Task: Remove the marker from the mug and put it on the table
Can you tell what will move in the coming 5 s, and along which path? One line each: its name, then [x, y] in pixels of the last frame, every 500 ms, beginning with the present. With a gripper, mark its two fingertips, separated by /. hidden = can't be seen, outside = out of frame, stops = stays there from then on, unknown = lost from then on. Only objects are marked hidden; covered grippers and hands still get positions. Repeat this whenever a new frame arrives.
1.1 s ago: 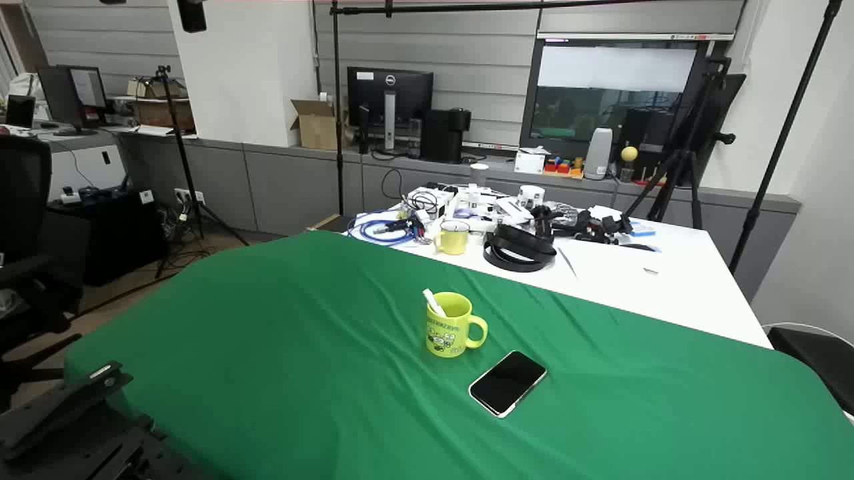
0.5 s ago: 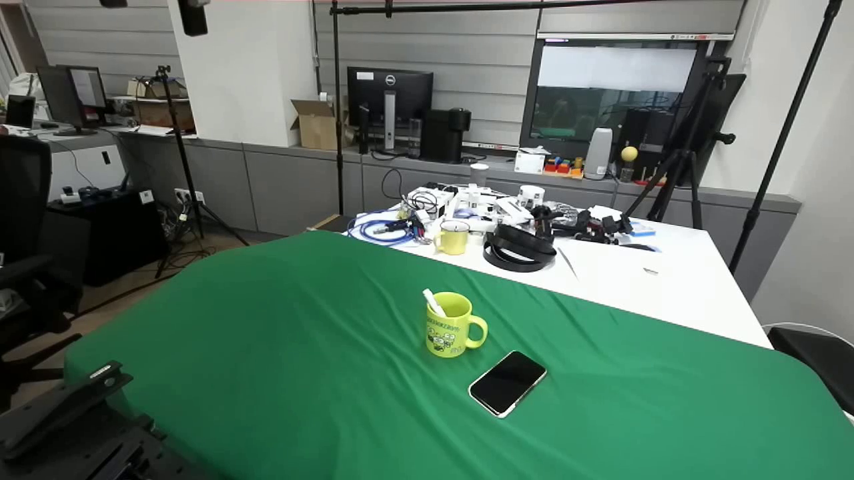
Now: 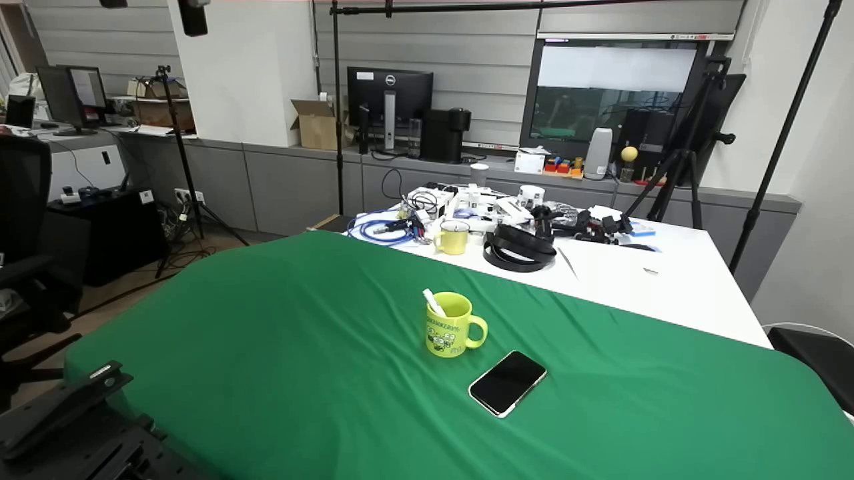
gripper: [195, 29]/[119, 3] [196, 29]/[120, 3] [220, 42]/[147, 19] [251, 59]/[184, 40] [349, 86]/[291, 78] [438, 89]/[386, 103] [450, 87]/[399, 105] [448, 127]/[399, 147] [438, 210]/[393, 227] [443, 256]/[399, 269] [448, 269]/[405, 280]

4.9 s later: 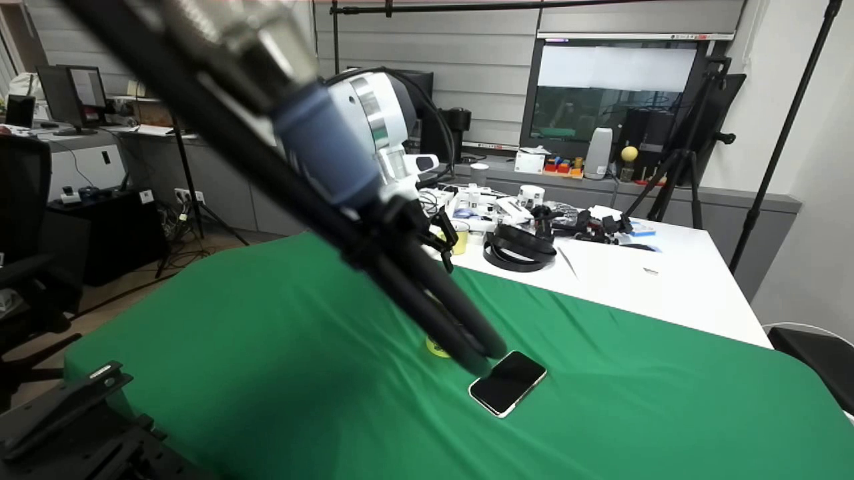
white marker with blue cap: hidden hidden hidden hidden hidden [452, 315] [451, 288] [431, 229] [395, 275] [359, 328] [327, 374]
gripper: [448, 270]/[405, 281] [445, 270]/[402, 281] [451, 272]/[410, 284] [458, 280]/[419, 292] [453, 290]/[431, 296] [446, 292]/[438, 295] [448, 270]/[441, 272] [434, 207]/[426, 210] [370, 234]/[361, 235] [341, 330]/[331, 331] [336, 344]/[326, 344]

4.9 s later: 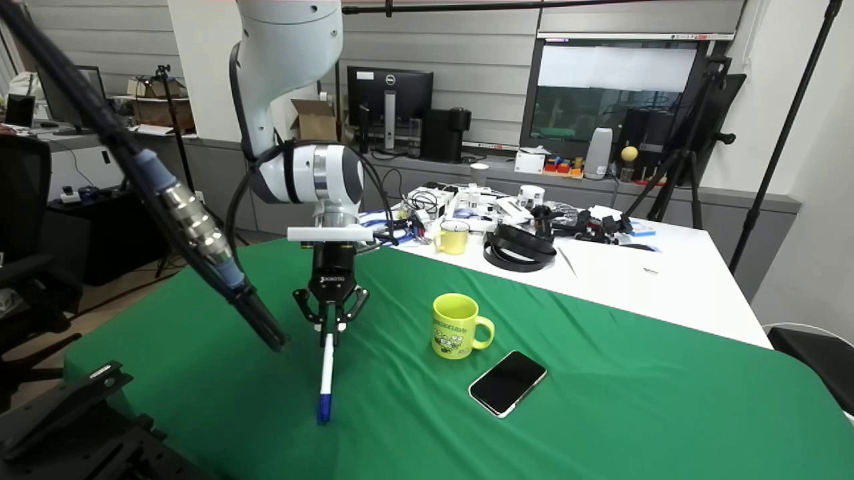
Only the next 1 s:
gripper: [335, 345]/[325, 346] [336, 342]/[327, 342] [350, 309]/[322, 311]

